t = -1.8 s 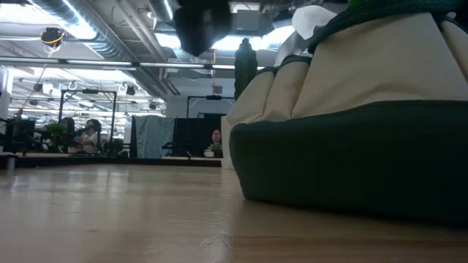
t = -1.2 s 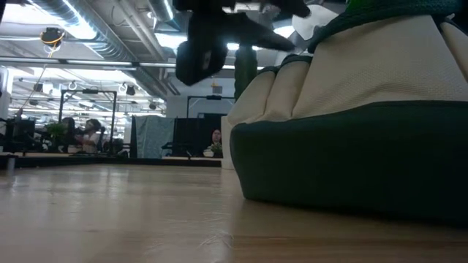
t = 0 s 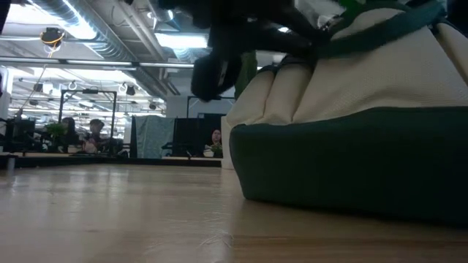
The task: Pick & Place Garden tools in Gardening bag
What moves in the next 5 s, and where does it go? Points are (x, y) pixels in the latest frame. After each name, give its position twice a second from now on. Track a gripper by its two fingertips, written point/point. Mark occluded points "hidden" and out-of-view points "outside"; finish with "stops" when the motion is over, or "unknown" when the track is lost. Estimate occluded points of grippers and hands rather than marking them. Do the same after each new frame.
beige and green gardening bag: (357, 120) (354, 119) (350, 121) (341, 125) (335, 126) (329, 127) (323, 128) (327, 128) (333, 129) (339, 130) (338, 130)
robot's left gripper: (314, 48)/(319, 40) (308, 35)/(309, 34) (284, 51)/(284, 50) (253, 92)/(254, 92) (223, 149)/(223, 149) (187, 177)/(188, 177) (153, 212)/(153, 212) (176, 197)/(176, 196) (231, 164)/(231, 163) (231, 168)/(232, 168) (222, 162)/(225, 159)
robot's right gripper: (371, 27)/(367, 32) (364, 27)/(359, 32) (367, 30)/(354, 41) (380, 16)/(358, 37) outside outside (410, 50)/(398, 55) (385, 51)/(374, 65) (366, 35)/(356, 56) (324, 39)/(318, 57) (308, 19)/(301, 40)

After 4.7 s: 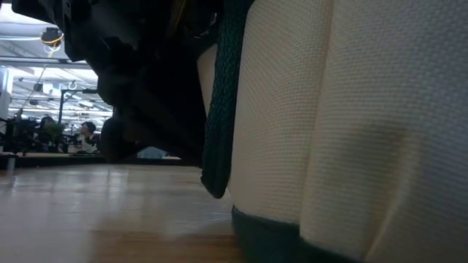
beige and green gardening bag: (340, 130) (336, 130) (331, 130) stops
robot's left gripper: (228, 168)/(230, 166) (209, 151)/(213, 148) (177, 158)/(190, 143) (152, 115)/(169, 92) (146, 113)/(162, 91) (136, 118)/(149, 98) (104, 104)/(114, 93) (120, 81)/(133, 70) (139, 87)/(154, 80) (162, 84)/(179, 75) (214, 7)/outside
robot's right gripper: (311, 25)/(305, 46) (302, 16)/(296, 38) (292, 15)/(286, 36) (283, 18)/(278, 37) (282, 19)/(277, 37) (274, 13)/(271, 29) (274, 7)/(269, 21) outside/(276, 19) outside/(299, 2) (342, 2)/(335, 20) (360, 9)/(350, 29)

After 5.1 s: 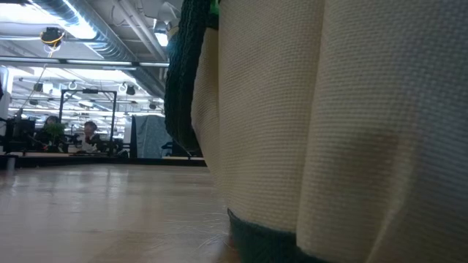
robot's left gripper: outside outside outside outside outside outside (252, 0)/outside outside outside outside (136, 22)/(136, 22)
robot's right gripper: (353, 0)/(345, 21) outside/(343, 3) outside/(357, 8) (371, 19)/(364, 39) (375, 41)/(367, 59) (368, 56)/(362, 72) (365, 66)/(360, 81) stops

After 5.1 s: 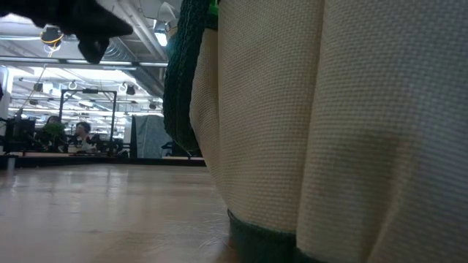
robot's left gripper: (133, 28)/(133, 28) (126, 48)/(126, 48) (122, 62)/(122, 61) (123, 61)/(123, 61) (122, 60)/(122, 60) (123, 72)/(123, 72) stops

